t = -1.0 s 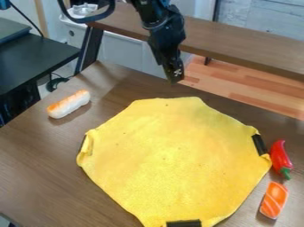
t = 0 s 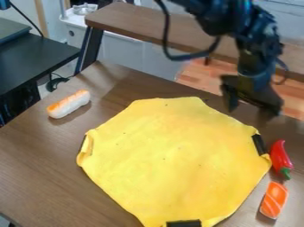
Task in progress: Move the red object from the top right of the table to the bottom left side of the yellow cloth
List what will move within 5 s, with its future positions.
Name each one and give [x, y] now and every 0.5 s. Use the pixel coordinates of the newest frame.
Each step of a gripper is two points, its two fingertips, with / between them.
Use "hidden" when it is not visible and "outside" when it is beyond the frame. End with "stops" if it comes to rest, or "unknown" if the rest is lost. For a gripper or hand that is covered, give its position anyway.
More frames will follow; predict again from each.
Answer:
red chili pepper: [281, 159] [283, 159] [286, 160] [284, 158] [281, 152] [280, 144] [280, 144] [280, 144] [280, 144] [278, 143] [273, 143]
black robot gripper: [230, 111]/[262, 122] [248, 130]/[280, 140] [267, 148]/[297, 158] [272, 161]/[296, 169] [270, 156]/[285, 161] [271, 134]/[281, 136] [268, 125]/[287, 131] [272, 121]/[298, 135] [268, 123]/[295, 141] [263, 129]/[289, 147] [262, 140]/[281, 151]

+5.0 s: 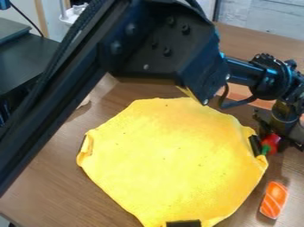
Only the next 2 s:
red chili pepper: [273, 143] [270, 144] [229, 127] [165, 131] [100, 135]
black robot gripper: [262, 140]/[281, 151] [259, 143]/[276, 154] [215, 127]/[232, 137] [153, 132]/[167, 139] [91, 136]/[103, 142]

